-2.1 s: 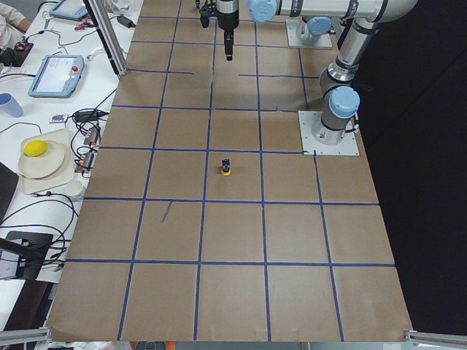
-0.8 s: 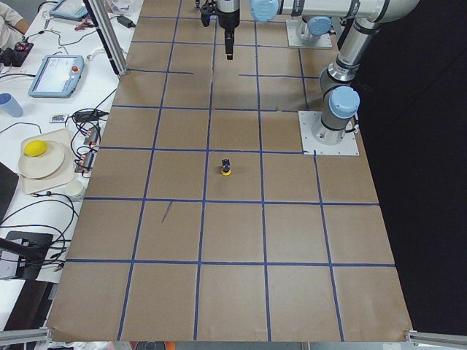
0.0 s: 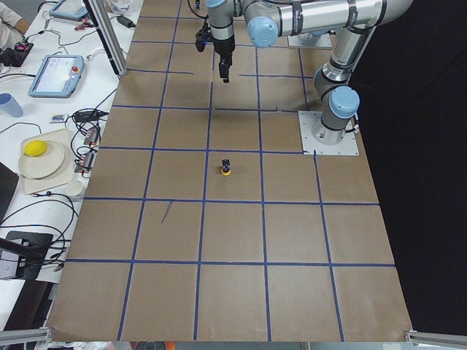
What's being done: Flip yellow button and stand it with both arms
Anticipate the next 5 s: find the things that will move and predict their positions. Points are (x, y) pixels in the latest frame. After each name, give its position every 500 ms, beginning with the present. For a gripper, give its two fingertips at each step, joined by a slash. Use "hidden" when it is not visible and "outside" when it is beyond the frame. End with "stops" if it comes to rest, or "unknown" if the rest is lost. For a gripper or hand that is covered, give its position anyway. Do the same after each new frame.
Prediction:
robot's left gripper: (226, 83)/(229, 68) (217, 121)/(225, 104) (212, 141)/(224, 125) (213, 148)/(228, 134) (212, 148)/(230, 136) (213, 153)/(231, 142) (216, 155)/(234, 144) (219, 160)/(238, 152) (216, 164)/(236, 158) stops

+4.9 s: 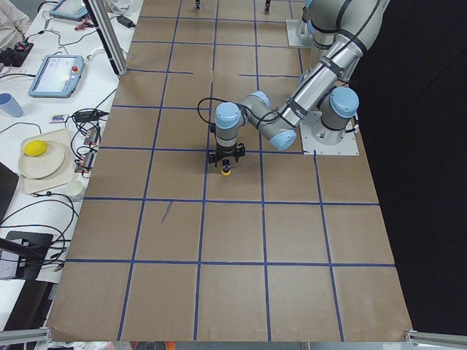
yellow push button with black body: (226, 167) (226, 168) (226, 141) (227, 110) (230, 70) hidden hidden hidden hidden hidden hidden
robot's left gripper: (217, 166)/(236, 161) (221, 166)/(231, 164) (220, 161)/(227, 159) (220, 123)/(227, 120) (226, 70)/(231, 64) (229, 18)/(232, 10) outside outside stops

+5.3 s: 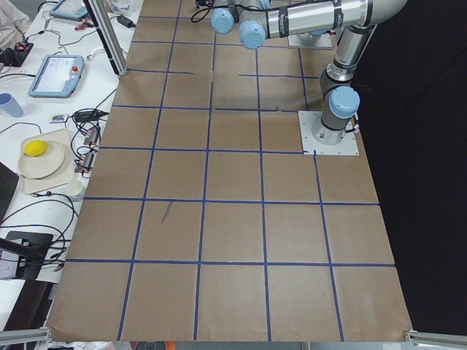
robot's left gripper: outside outside outside (223, 20)/outside (211, 60)/(215, 42) (205, 67)/(211, 54) (210, 60)/(215, 46) stops
robot's right gripper: outside outside outside outside outside outside outside outside outside outside (226, 0)/outside

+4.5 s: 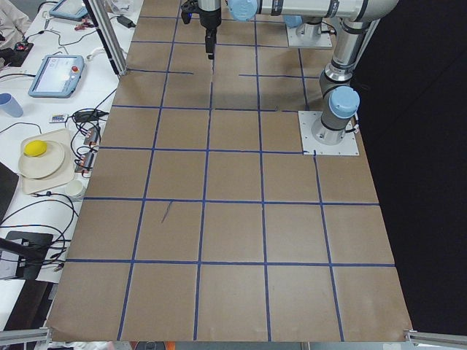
robot's right gripper: outside (226, 0)/outside (227, 1)/outside (229, 2)/outside outside outside outside outside outside outside outside

